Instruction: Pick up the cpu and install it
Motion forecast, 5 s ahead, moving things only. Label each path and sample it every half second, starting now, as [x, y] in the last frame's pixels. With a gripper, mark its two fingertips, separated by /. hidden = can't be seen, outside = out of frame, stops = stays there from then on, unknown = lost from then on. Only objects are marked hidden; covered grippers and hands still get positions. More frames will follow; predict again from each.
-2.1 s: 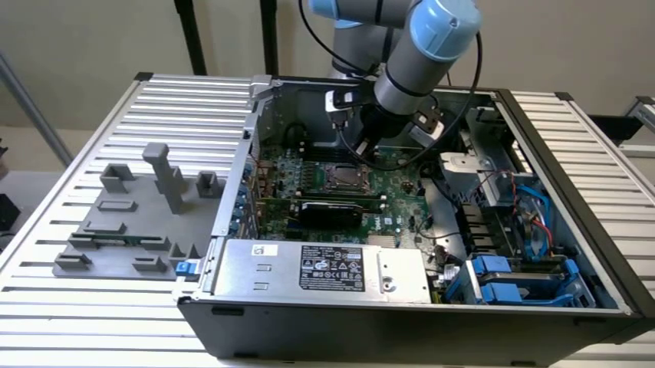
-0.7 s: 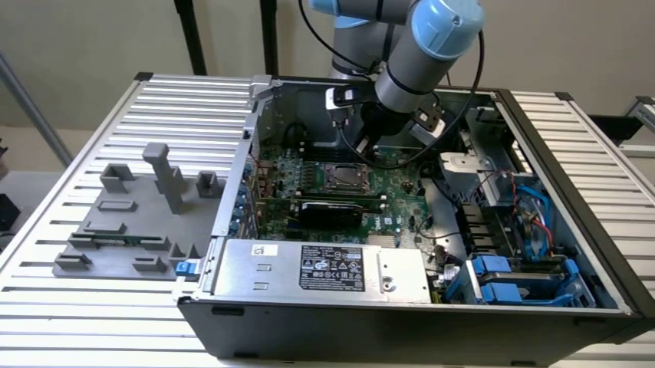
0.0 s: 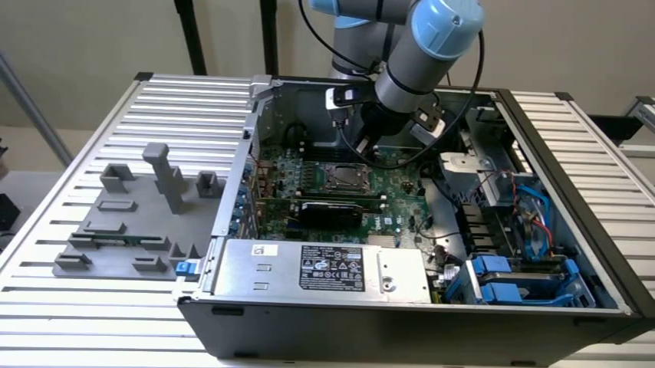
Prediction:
gripper: [354, 160]/[354, 159] [354, 160]/[354, 159] [354, 160]/[354, 160] [356, 157]/[356, 157] [357, 156]/[357, 156] [359, 158]/[359, 158] [359, 161]/[360, 161] [355, 166]/[355, 166] [345, 170]/[345, 170] [331, 172]/[331, 172] [324, 175]/[324, 175]

